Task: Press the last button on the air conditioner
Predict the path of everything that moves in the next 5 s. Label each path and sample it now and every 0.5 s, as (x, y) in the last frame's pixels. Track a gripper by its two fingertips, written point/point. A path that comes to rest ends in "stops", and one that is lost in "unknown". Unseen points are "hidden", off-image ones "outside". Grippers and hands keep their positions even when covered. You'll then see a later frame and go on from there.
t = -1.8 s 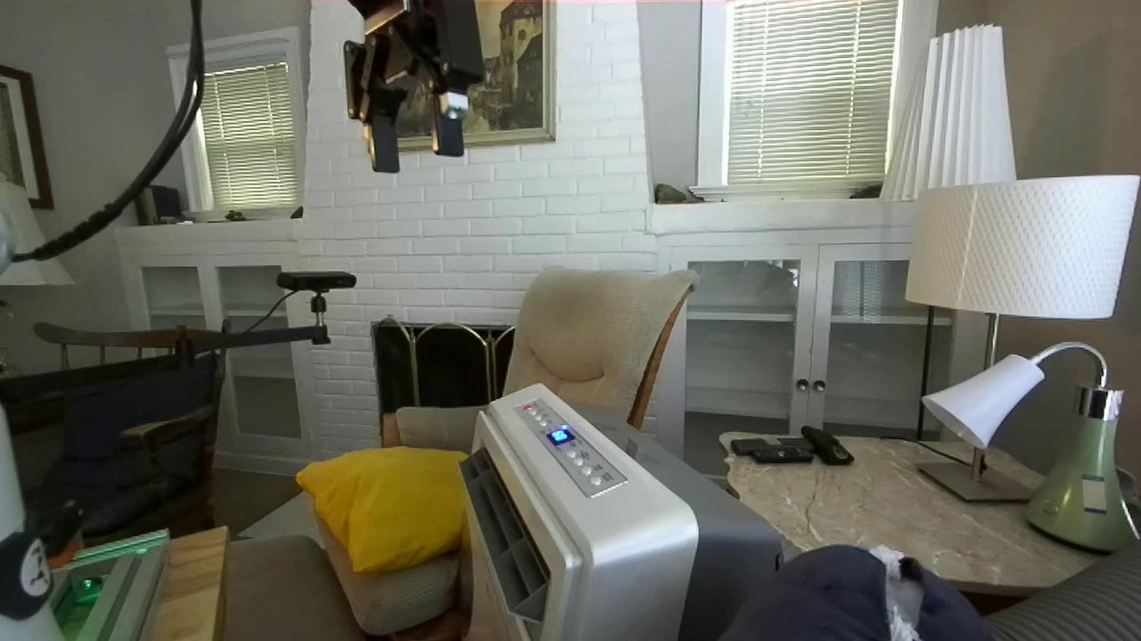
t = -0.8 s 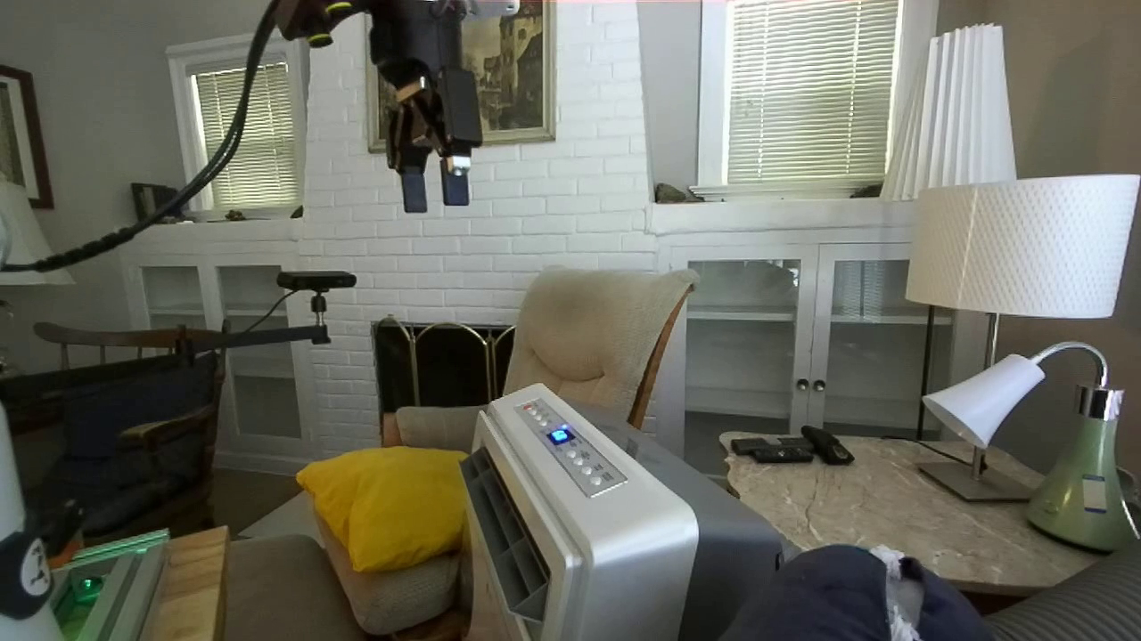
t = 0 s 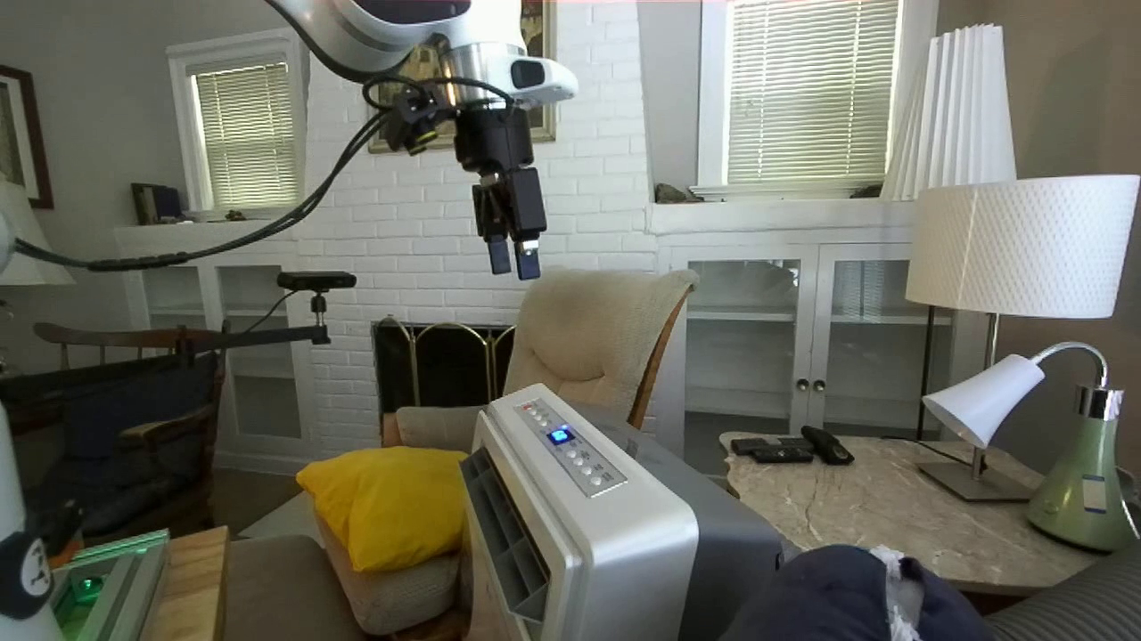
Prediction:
gripper: (529, 277)/(504, 274) (554, 327)/(533, 316) (575, 363)/(558, 346) (601, 383)/(584, 361) (606, 382)/(589, 360) (609, 380)/(597, 365) (615, 387)/(613, 384) (605, 407)/(604, 407) (592, 430)/(592, 429) (592, 447)/(592, 446) (594, 457)/(594, 457)

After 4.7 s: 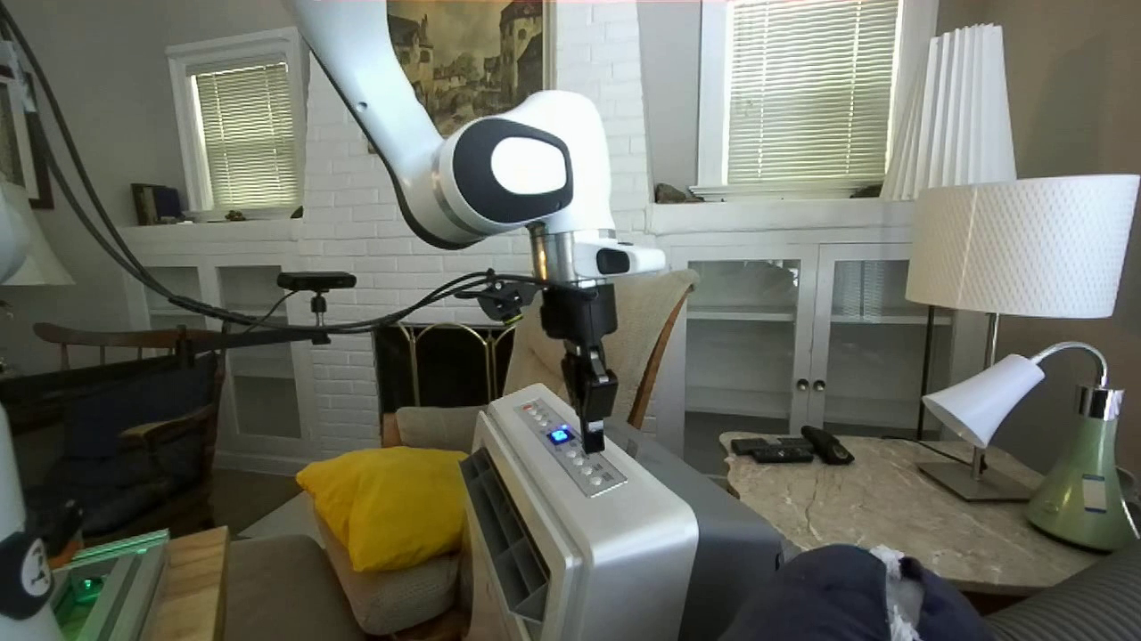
gripper: (594, 450)/(593, 450) (594, 460)/(594, 460) (591, 466)/(591, 466) (589, 470)/(589, 470) (583, 472)/(583, 472) (587, 468)/(586, 468) (589, 475)/(589, 475) (593, 477)/(593, 477) (594, 479)/(594, 478) (595, 479)/(594, 478) (593, 465)/(592, 465)

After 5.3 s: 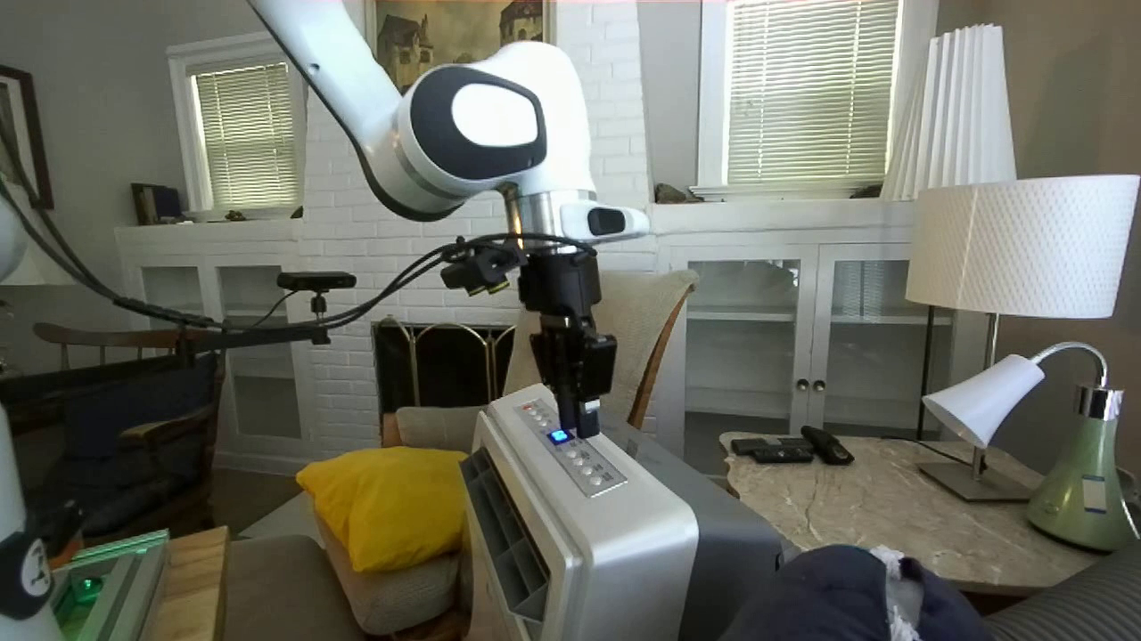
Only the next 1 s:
gripper: (588, 434)/(572, 427) (550, 361)/(522, 352) (492, 308)/(476, 305)

